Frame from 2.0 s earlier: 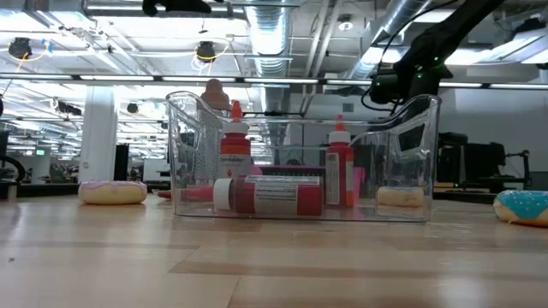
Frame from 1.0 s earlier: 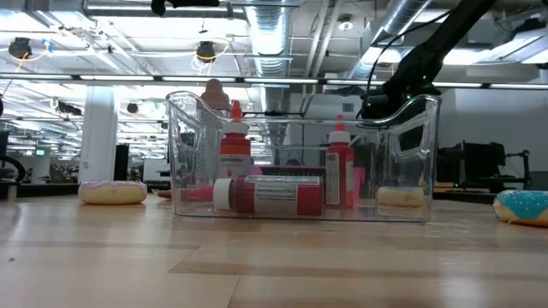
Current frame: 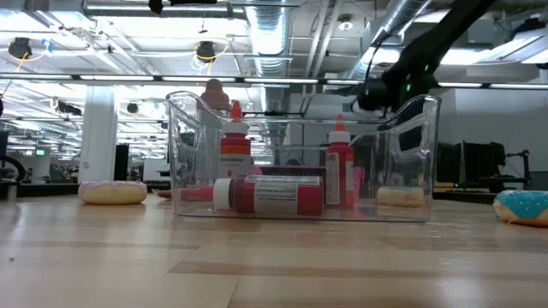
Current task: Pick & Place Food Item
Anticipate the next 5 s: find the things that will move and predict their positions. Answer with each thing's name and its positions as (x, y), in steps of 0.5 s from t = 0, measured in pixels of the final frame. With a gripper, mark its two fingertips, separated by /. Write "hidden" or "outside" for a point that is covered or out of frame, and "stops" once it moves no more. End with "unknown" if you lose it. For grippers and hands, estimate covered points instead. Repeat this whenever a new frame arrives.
red squeeze bottle: hidden (374, 57) (357, 64) (346, 87) (336, 113) (334, 176) (337, 194) stops
robot's left gripper: outside outside outside outside outside outside (197, 12)/outside (111, 30)/(95, 8) (69, 90)/(26, 72) (127, 109)/(122, 91) (152, 149)/(175, 130)
robot's right gripper: (388, 180)/(398, 182) (379, 50)/(384, 62) (365, 31)/(367, 47) (377, 90)/(377, 100) (365, 118)/(366, 126) (367, 110)/(366, 126) (349, 61)/(353, 78) outside outside outside outside

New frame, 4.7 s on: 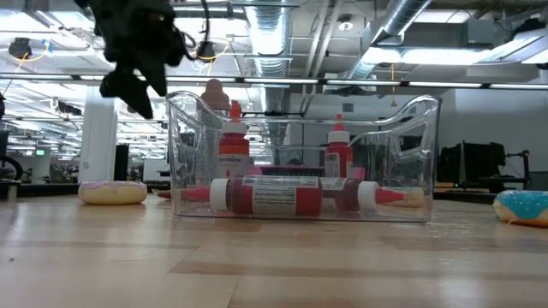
red snack packet: (186, 194) (186, 194) (186, 194) (186, 194) (194, 190) (201, 174) (202, 137) (198, 87) (262, 42) (299, 70) (308, 95)
robot's left gripper: (149, 117)/(161, 95) (149, 164)/(170, 148) (144, 183)/(163, 172) (155, 201)/(173, 190) (169, 194)/(170, 193) (182, 151)/(182, 151) (183, 109)/(183, 109) (198, 52)/(198, 52) outside (300, 25)/(300, 25) (310, 58)/(310, 58)

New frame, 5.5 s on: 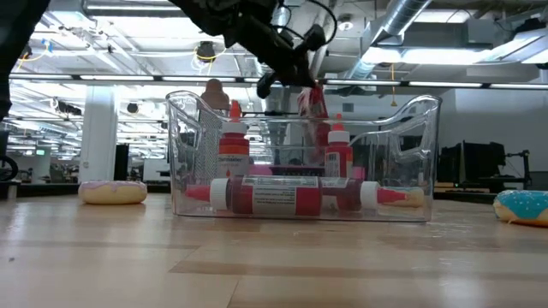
red snack packet: (314, 123) (314, 127) (330, 121) hidden hidden hidden hidden hidden hidden hidden hidden
robot's left gripper: (318, 83)/(318, 83) (317, 89)/(317, 89) (323, 82)/(326, 79) (323, 74)/(328, 68) outside (175, 10)/(174, 2) (89, 83)/(74, 68) (100, 122)/(72, 114) (104, 162)/(85, 159) (111, 176)/(94, 174) (118, 183)/(102, 183)

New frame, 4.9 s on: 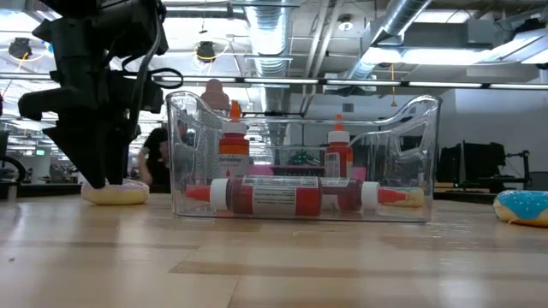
pink frosted donut: (115, 192) (112, 192) (111, 192) (111, 192) (122, 165) (173, 108) (244, 88) (283, 114) (304, 142) (304, 149) (305, 155)
robot's left gripper: (117, 186)/(100, 187) (123, 170)/(109, 168) (116, 179)/(102, 179) (111, 195)/(95, 198) (117, 183)/(116, 182) (171, 104)/(170, 102) (251, 85)/(250, 83) (292, 111)/(291, 109) (306, 145)/(305, 144) (306, 154)/(305, 154) (310, 154)/(310, 154)

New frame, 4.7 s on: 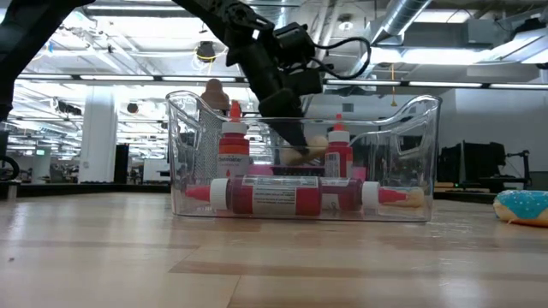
pink frosted donut: (304, 151) (305, 158) (306, 165) (307, 169) (307, 173) (307, 172) (306, 170) hidden hidden hidden hidden
robot's left gripper: (307, 154)/(306, 154) (308, 159)/(307, 159) (309, 172)/(308, 172) (306, 176)/(305, 176) (305, 176)/(304, 176) (297, 179)/(295, 181) (298, 159)/(296, 162) (297, 159)/(293, 163) (294, 149)/(291, 153) (286, 100)/(287, 99) (223, 59)/(227, 51)

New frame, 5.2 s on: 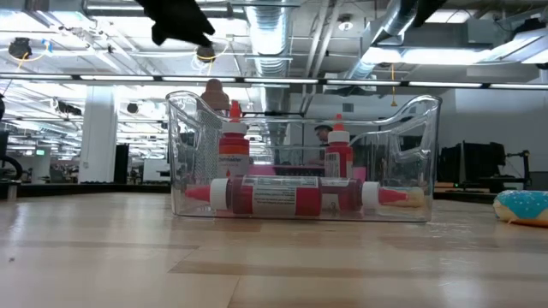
robot's left gripper: (211, 46)/(214, 36) (207, 34)/(210, 22) stops
robot's right gripper: (398, 20)/(410, 29) (375, 132)/(388, 133) (380, 168)/(399, 171) (374, 177)/(393, 180) (380, 182)/(398, 183) (380, 187)/(399, 189) (376, 186)/(394, 188) (376, 186)/(394, 188) (387, 195)/(405, 197) (378, 193)/(396, 196) (375, 192)/(393, 196)

